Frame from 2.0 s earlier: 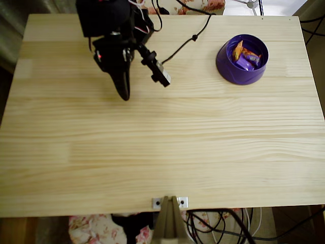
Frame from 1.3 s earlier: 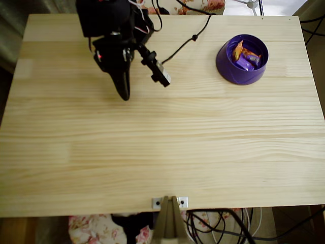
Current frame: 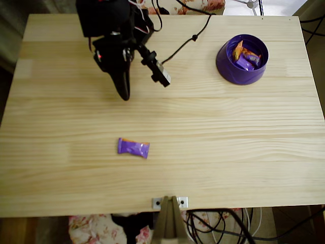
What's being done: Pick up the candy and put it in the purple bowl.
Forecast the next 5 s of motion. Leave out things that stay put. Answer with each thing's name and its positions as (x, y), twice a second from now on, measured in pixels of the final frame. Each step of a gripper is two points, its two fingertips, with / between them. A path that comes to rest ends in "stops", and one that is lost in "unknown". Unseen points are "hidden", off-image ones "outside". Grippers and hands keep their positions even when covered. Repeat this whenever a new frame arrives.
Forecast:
purple wrapped candy: (134, 147) (134, 147) (134, 147) (134, 147) (134, 147) (134, 147) (134, 147) (134, 147) (134, 143) (136, 137) (139, 132)
black robot gripper: (126, 100)/(125, 97) (126, 100)/(125, 97) (127, 100)/(127, 97) (127, 95)/(126, 91) (136, 114)/(135, 110) (140, 141)/(139, 131) (124, 163)/(129, 137) (126, 159)/(131, 131) (134, 151)/(136, 135) (137, 146)/(138, 132) (141, 141)/(141, 129)

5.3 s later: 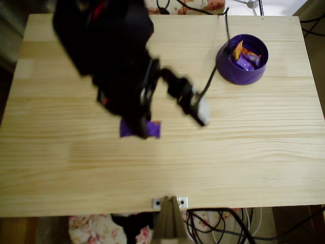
purple wrapped candy: (140, 128) (221, 77) (275, 12) (288, 9) (281, 15) (274, 21) (266, 27) (259, 40) (253, 53) (250, 58) (250, 58)
black robot gripper: (144, 138)/(142, 127) (234, 82)/(229, 74) (284, 10)/(270, 6) (298, 5)/(283, 3) (292, 11)/(277, 9) (285, 17)/(270, 15) (279, 23)/(264, 21) (269, 33)/(259, 31) (260, 43)/(254, 41) (214, 63)/(211, 61) (144, 91)/(142, 88)

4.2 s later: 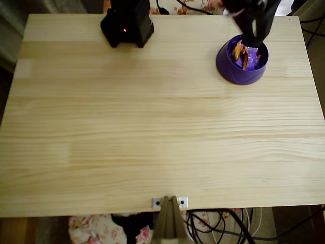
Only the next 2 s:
black robot gripper: (256, 47)/(252, 45) (186, 74)/(184, 72) (115, 102)/(115, 99) (118, 101)/(117, 98) (120, 101)/(119, 98)

